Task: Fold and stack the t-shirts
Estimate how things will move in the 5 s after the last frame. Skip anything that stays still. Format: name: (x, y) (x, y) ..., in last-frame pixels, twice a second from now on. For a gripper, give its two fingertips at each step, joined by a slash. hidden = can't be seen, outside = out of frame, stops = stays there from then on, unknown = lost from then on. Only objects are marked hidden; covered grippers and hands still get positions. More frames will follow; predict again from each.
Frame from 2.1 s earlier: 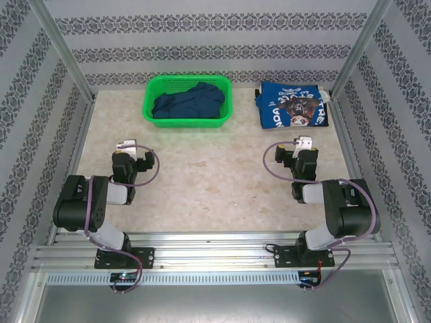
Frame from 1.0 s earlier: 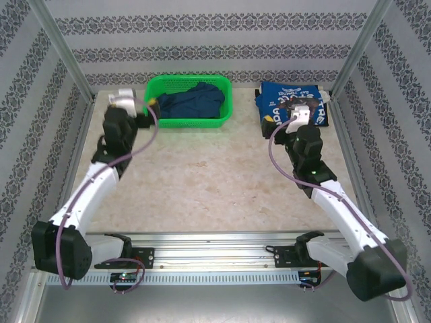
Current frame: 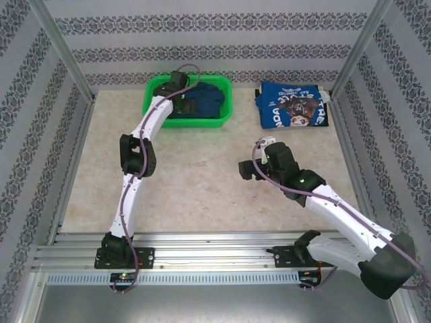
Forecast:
navy blue t-shirt: (191, 103) (185, 101) (170, 103) (172, 126) (205, 158) (204, 159) (201, 164) stops
green plastic basket: (188, 101) (188, 101) (188, 101) (188, 101) (188, 101) (188, 101) (185, 102) (178, 105) (172, 105) (160, 106) (148, 110)
left gripper: (194, 104)/(193, 112) (182, 90)/(182, 94) (167, 57)/(167, 63) (174, 62)/(174, 71) (227, 100)/(224, 109) (162, 82)/(162, 91) (162, 100)/(162, 104) (155, 99)/(155, 103) (149, 98)/(149, 102) (138, 104)/(138, 108) (128, 111)/(128, 115)

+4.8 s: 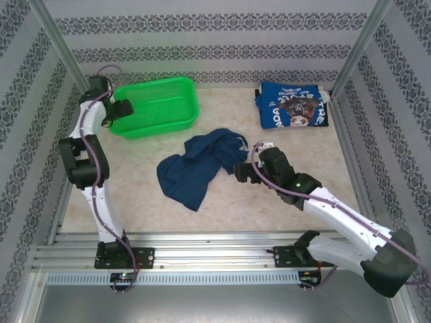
navy blue t-shirt: (201, 165) (201, 165) (201, 165) (201, 165) (201, 165) (201, 165) (201, 165) (201, 165) (201, 165) (202, 164) (213, 165)
green plastic basket: (154, 108) (140, 112) (113, 115) (106, 117) (105, 118) stops
left gripper: (132, 106)/(132, 110) (121, 119)/(122, 123) (118, 135)/(119, 138) (144, 139)/(144, 144) (177, 141)/(176, 148) (211, 143)/(208, 151) (196, 151)/(193, 159) (176, 157)/(175, 166) (169, 161)/(168, 170) (166, 165)/(166, 173) (181, 178)/(180, 186)
right gripper: (235, 169)/(237, 177) (237, 171)/(239, 179) (242, 173)/(244, 181) (241, 171)/(243, 179) (238, 167)/(240, 175) (236, 164)/(238, 172) (220, 152)/(222, 160) (206, 143)/(209, 150) (205, 142)/(208, 147) (217, 132)/(218, 136) (262, 136)/(262, 140)

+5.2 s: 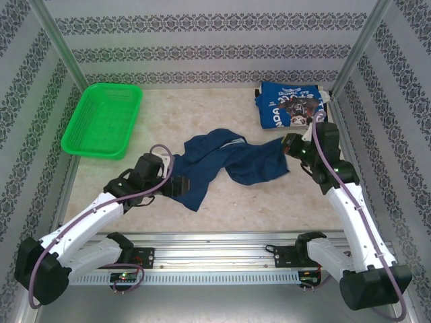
navy blue t-shirt: (219, 165) (224, 166) (224, 164) (224, 157) (221, 147) (221, 137) (228, 145) (224, 160) (213, 173) stops
left gripper: (189, 184)/(187, 192) (197, 203)/(194, 207) (195, 199)/(193, 201) (184, 176)/(182, 179) (161, 142)/(160, 146) (142, 114)/(143, 118) (151, 126)/(151, 131) (159, 148)/(159, 154) (164, 167)/(164, 176) (200, 154)/(197, 163) (240, 153)/(235, 160)
right gripper: (283, 140)/(283, 145) (293, 154)/(293, 158) (291, 156)/(291, 160) (295, 150)/(295, 155) (305, 132)/(305, 138) (317, 115)/(315, 121) (314, 114)/(313, 120) (271, 131)/(272, 136) (209, 152)/(211, 157) (238, 139)/(240, 147) (249, 176)/(251, 182)

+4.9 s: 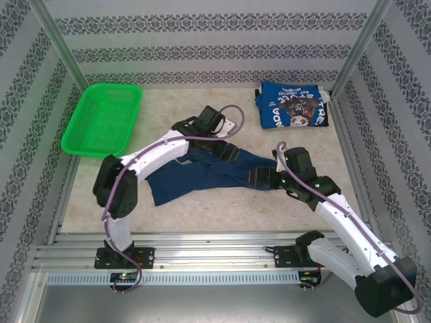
navy blue t-shirt: (213, 172) (213, 172) (213, 172) (213, 172) (213, 172) (213, 172) (215, 177) (219, 175) (220, 175) (221, 176) (223, 176)
left gripper: (239, 153)/(234, 160) (244, 154)/(238, 161) (234, 145)/(232, 149) (183, 101)/(182, 107) (185, 137)/(182, 145) (186, 174)/(184, 178) (215, 198)/(212, 202) (219, 157)/(217, 164) (234, 138)/(230, 146) (235, 149)/(232, 155) (203, 154)/(201, 159)
right gripper: (249, 174)/(251, 181) (249, 181)/(251, 188) (226, 198)/(228, 205) (194, 195)/(197, 201) (214, 182)/(216, 188) (241, 175)/(242, 179) (209, 140)/(211, 143) (231, 139)/(233, 146) (225, 192)/(228, 197) (236, 196)/(237, 199) (253, 168)/(255, 173)

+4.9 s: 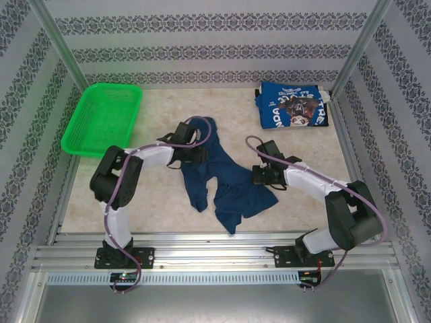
left gripper: (207, 155)/(205, 159) (187, 153)/(186, 157) (189, 162)/(187, 170) (211, 154)/(209, 161) (199, 148)/(199, 156) (193, 165)/(191, 171) (195, 162)/(193, 168) (195, 164)/(193, 168) (194, 162)/(193, 165) (192, 152)/(192, 156) (188, 144)/(189, 148)
right gripper: (254, 173)/(255, 177) (252, 151)/(253, 155) (230, 164)/(233, 171) (214, 171)/(217, 177) (215, 166)/(218, 173) (218, 167)/(221, 174) (226, 170)/(229, 177) (238, 170)/(240, 176) (247, 173)/(249, 180) (256, 176)/(258, 182) (265, 179)/(267, 184)

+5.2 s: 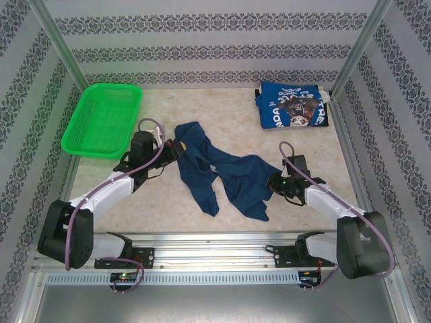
navy blue t-shirt: (225, 172) (226, 167) (220, 145) (201, 108) (195, 90) (192, 102) (190, 121) (190, 76) (188, 60) (196, 113) (198, 124)
left gripper: (184, 144)/(185, 148) (153, 124)/(155, 129) (122, 90)/(125, 94) (108, 29)/(111, 35) (97, 17)/(100, 23) (89, 24)/(92, 29) (82, 17)/(86, 23) (88, 3)/(91, 6) (95, 21)/(97, 23) (131, 125)/(134, 128) (137, 151)/(140, 155)
right gripper: (268, 181)/(269, 184) (284, 142)/(283, 147) (298, 115)/(296, 120) (305, 70)/(302, 76) (302, 74)/(299, 79) (301, 87)/(298, 92) (304, 83)/(301, 89) (293, 22)/(290, 29) (282, 32)/(279, 38) (262, 130)/(262, 135) (261, 155)/(262, 159)

